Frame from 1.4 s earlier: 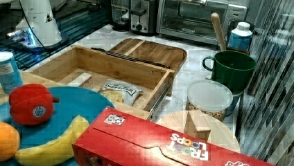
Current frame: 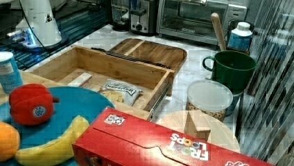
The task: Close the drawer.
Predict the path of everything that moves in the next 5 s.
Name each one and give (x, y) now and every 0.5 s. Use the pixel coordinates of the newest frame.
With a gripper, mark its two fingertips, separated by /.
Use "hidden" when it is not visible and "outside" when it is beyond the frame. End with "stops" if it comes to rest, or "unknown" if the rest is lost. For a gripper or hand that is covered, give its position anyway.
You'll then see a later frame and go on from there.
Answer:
wooden drawer with black handle: (97, 82) (97, 82) (97, 82) (97, 82) (97, 82) (97, 82) (93, 86) (87, 91) (71, 106) (58, 117) (58, 118)
black robot gripper: outside (138, 21)/(140, 20) (145, 28)/(147, 27) (144, 41)/(146, 40) (133, 52)/(135, 52) (124, 59)/(126, 58) (123, 62)/(125, 61) (119, 68)/(121, 67) (105, 81)/(107, 80) (93, 92)/(96, 90) (93, 92)/(95, 91)

